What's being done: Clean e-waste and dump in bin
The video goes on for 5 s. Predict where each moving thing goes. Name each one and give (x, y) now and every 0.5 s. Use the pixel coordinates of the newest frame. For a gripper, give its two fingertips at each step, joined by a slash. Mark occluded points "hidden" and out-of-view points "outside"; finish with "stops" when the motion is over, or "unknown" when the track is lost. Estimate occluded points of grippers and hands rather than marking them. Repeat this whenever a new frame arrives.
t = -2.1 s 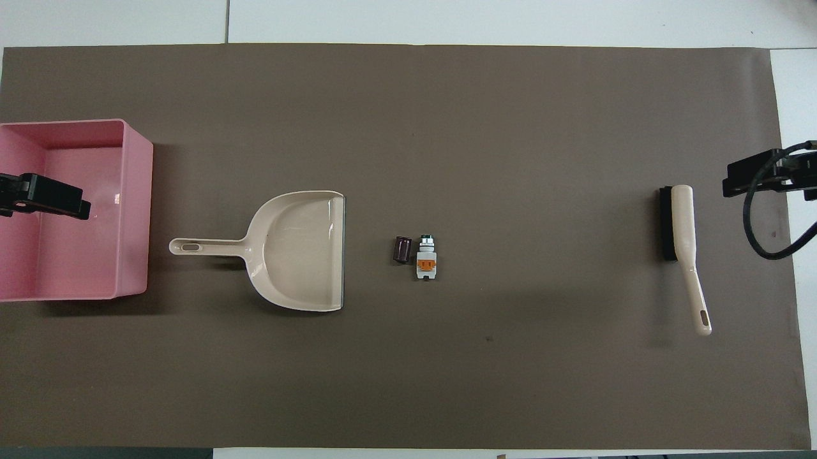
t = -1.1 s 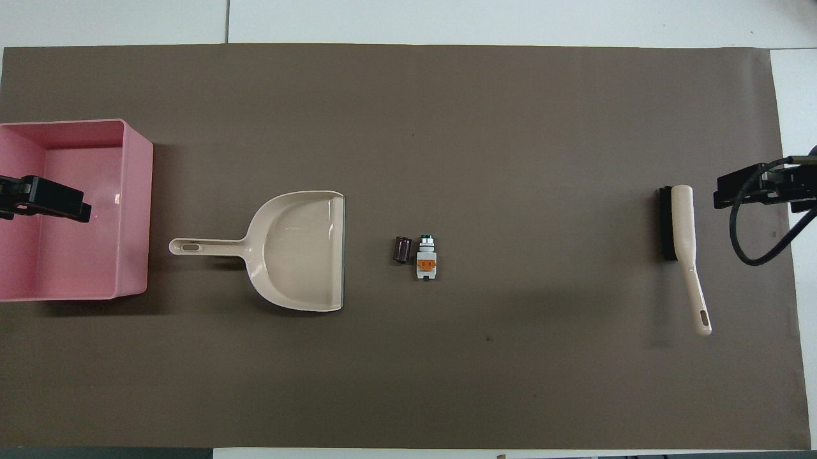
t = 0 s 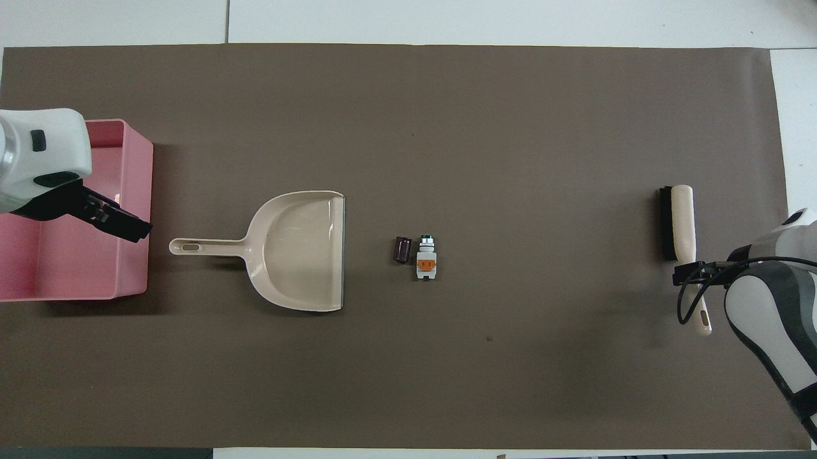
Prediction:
beige dustpan: (281, 250) (281, 250) (281, 250) (281, 250) (281, 250) (281, 250) (281, 249) (288, 250) (302, 255) (321, 259) (329, 260)
beige hand brush with black bristles: (683, 249) (683, 249) (685, 250) (666, 243) (577, 247) (514, 277) (482, 292) (481, 290) (472, 289) (430, 289) (381, 289)
small dark capacitor: (402, 250) (402, 250) (402, 250) (402, 250) (402, 250) (402, 250) (402, 250) (402, 250) (402, 250) (385, 244) (342, 229)
white, orange and green push-button switch: (426, 258) (426, 258) (426, 258) (426, 258) (426, 258) (426, 258) (426, 258) (426, 258) (426, 258) (404, 259) (354, 260)
robot's left gripper: (138, 227)/(86, 198) (182, 241)/(155, 196) (209, 257)/(199, 209) (220, 262)/(215, 216) (225, 269)/(223, 225) (223, 269)/(221, 224) (227, 262)/(227, 232) (225, 258)/(225, 242) (244, 260)/(244, 243) (269, 259)/(270, 243) (273, 260)/(275, 244)
robot's right gripper: (726, 281)/(677, 278) (714, 289)/(674, 286) (697, 291)/(684, 290) (687, 282)/(673, 282) (586, 291)/(571, 290) (514, 327)/(499, 325) (483, 340)/(469, 338) (481, 336)/(468, 334) (479, 335)/(465, 334) (435, 331)/(422, 329) (371, 341)/(357, 340)

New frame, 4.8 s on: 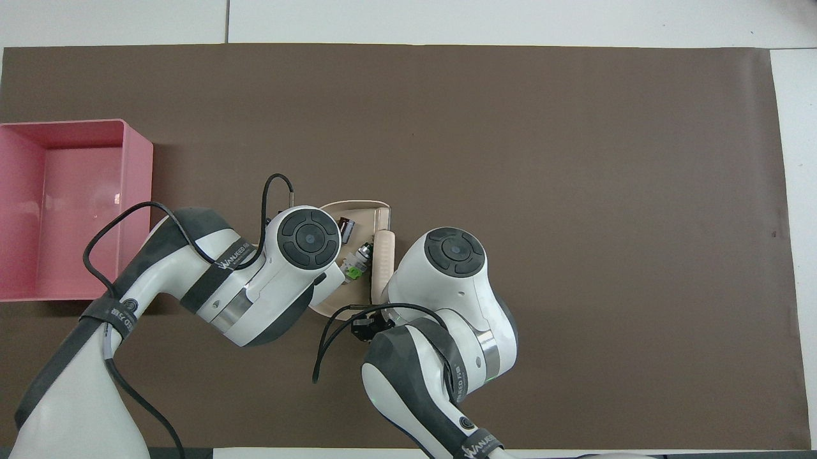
beige dustpan: (328, 260) (331, 260) (329, 256) (274, 233) (154, 197) (45, 166) (8, 163) (3, 173) (2, 185) (2, 183) (5, 179)
beige hand brush with black bristles: (382, 292) (380, 284) (412, 285) (546, 258) (677, 240) (701, 251) (697, 262) stops
small dark capacitor: (345, 229) (337, 229) (328, 226) (276, 204) (166, 165) (54, 139) hidden hidden hidden hidden hidden
white, orange and green push-button switch: (356, 261) (349, 258) (340, 254) (283, 233) (162, 198) (56, 172) hidden hidden (110, 212) stops
robot's left gripper: (273, 260)/(275, 244) (274, 259)/(276, 243) (283, 264)/(284, 248) (232, 241)/(234, 224) (101, 210)/(103, 191) outside outside outside outside outside outside
robot's right gripper: (387, 341)/(374, 340) (368, 337)/(355, 336) (402, 343)/(387, 341) (543, 308)/(527, 306) (692, 288)/(676, 287) (721, 296)/(707, 297) (716, 303)/(703, 304) (715, 306)/(702, 308) (715, 306)/(702, 308) (725, 303)/(697, 305) (796, 234)/(738, 239)

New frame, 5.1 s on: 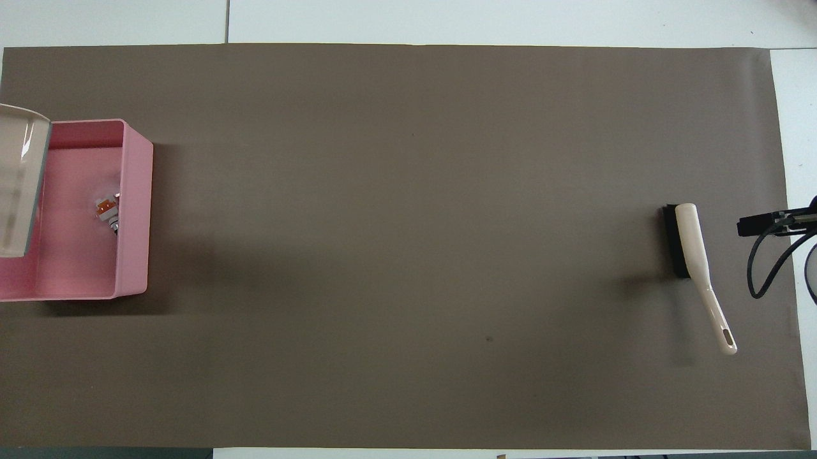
beige dustpan: (5, 179) (71, 184) (190, 202) (268, 220) (294, 222) stops
robot's left gripper: outside outside (129, 203)/(133, 185) (219, 226)/(221, 210) (236, 218)/(239, 203) (220, 226)/(221, 185) (159, 217)/(146, 168) (137, 216)/(99, 181) (145, 210)/(97, 196) (81, 242)/(23, 227) (36, 223)/outside
robot's right gripper: (807, 222)/(745, 227) outside/(758, 189) (813, 197)/(736, 191) (782, 207)/(705, 205) (789, 208)/(712, 205) (788, 213)/(711, 209) (784, 212)/(707, 209) (786, 210)/(709, 206) stops

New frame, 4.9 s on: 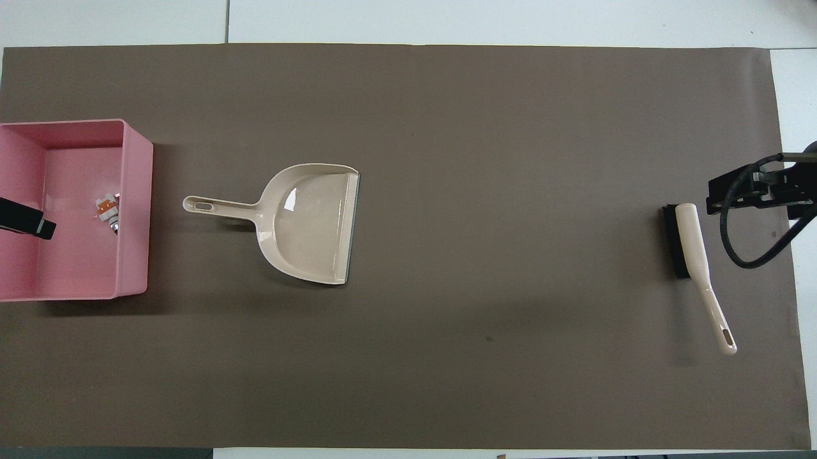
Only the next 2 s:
robot's left gripper: (40, 229)/outside (38, 212)/outside (43, 230)/outside (45, 219)/outside (54, 217)/outside

